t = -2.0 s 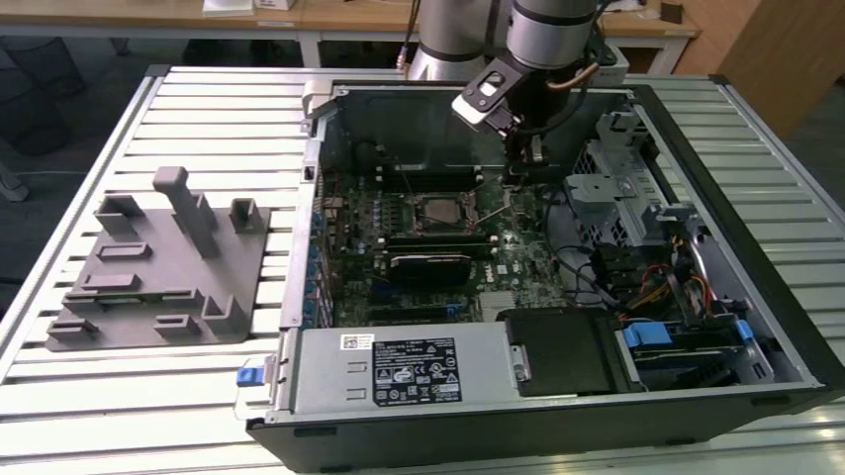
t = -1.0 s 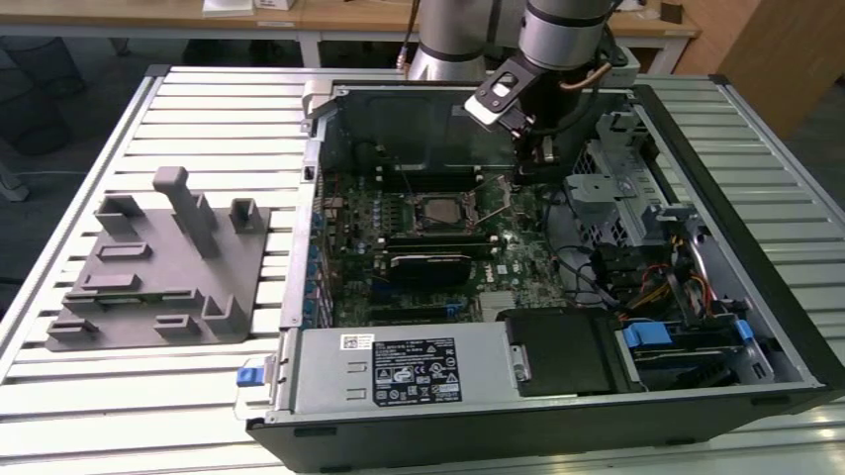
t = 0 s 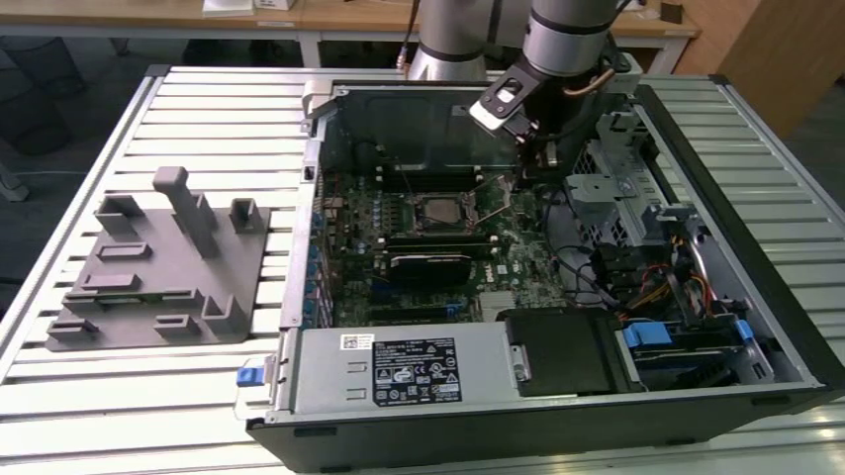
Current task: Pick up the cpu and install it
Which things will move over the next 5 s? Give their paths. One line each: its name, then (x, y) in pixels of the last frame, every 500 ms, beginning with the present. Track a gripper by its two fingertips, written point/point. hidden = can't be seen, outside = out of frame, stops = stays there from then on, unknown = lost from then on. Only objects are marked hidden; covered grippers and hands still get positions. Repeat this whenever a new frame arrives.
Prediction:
metal CPU socket retention plate: (491, 199) (491, 199) (490, 199) (488, 198) (485, 197) (481, 196) (477, 195) (473, 195) (468, 196) (462, 197) (456, 198)
gripper: (524, 187)/(528, 191) (522, 188)/(526, 192) (519, 189)/(523, 193) (514, 190)/(518, 194) (509, 190)/(512, 194) (503, 190)/(507, 194) (498, 190)/(501, 194) (490, 190)/(494, 194) (482, 190)/(486, 194) (473, 190)/(477, 194) (465, 190)/(469, 194)

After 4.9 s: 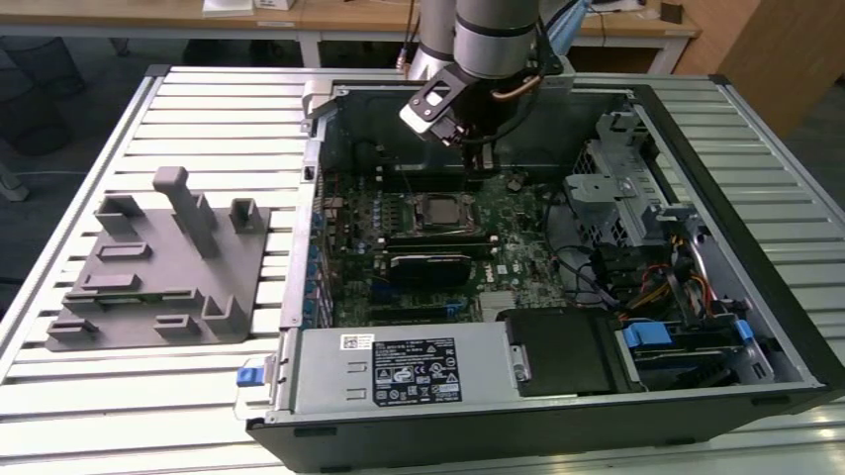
metal CPU socket retention plate: (457, 198) (453, 200) (450, 203) (446, 206) (445, 207) stops
gripper: (466, 190)/(470, 194) (459, 192)/(462, 196) (452, 194)/(455, 198) (445, 195)/(449, 199) (441, 197)/(445, 201) (436, 199)/(440, 203) (432, 201)/(436, 205) (430, 203)/(434, 207) (428, 206)/(432, 210) stops

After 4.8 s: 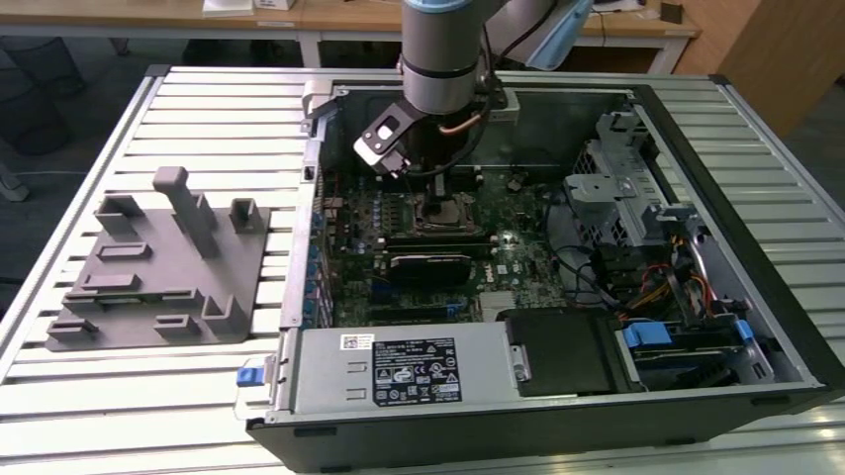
gripper: (428, 211)/(432, 215) (429, 212)/(433, 216) (431, 212)/(435, 216) (433, 209)/(437, 213) (434, 207)/(438, 211) (436, 204)/(440, 208) (439, 203)/(443, 207) (442, 202)/(446, 206) stops

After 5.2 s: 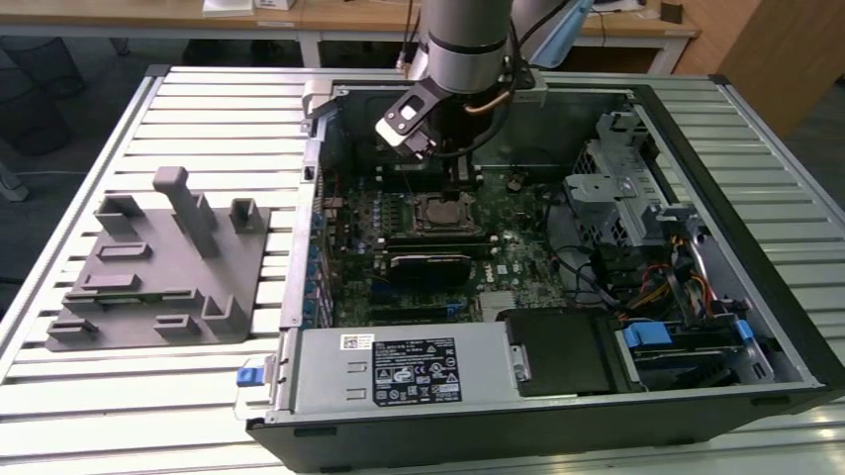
gripper: (446, 199)/(450, 203) (446, 196)/(450, 200) (447, 186)/(451, 190) (448, 179)/(452, 183) stops

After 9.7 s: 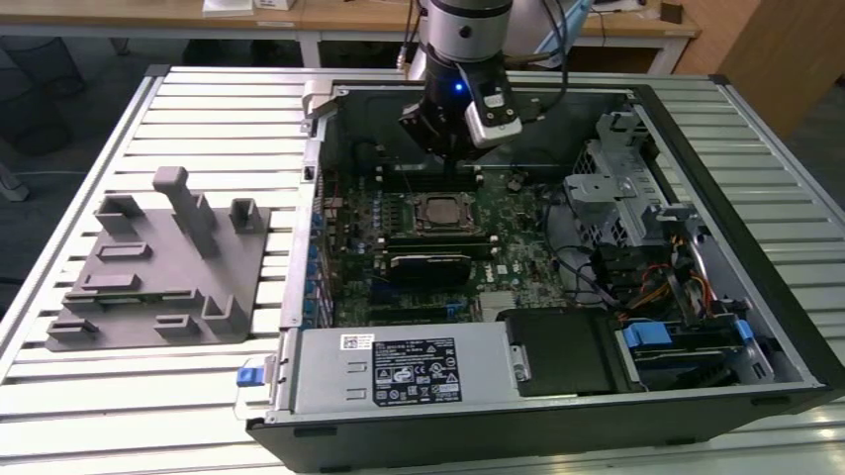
gripper: (446, 182)/(453, 181) (446, 182)/(453, 180) (442, 182)/(449, 180) (433, 183)/(439, 180) (423, 183)/(429, 180) (413, 183)/(420, 181) (404, 184)/(411, 181) (398, 184)/(405, 182) (393, 185)/(400, 182) stops

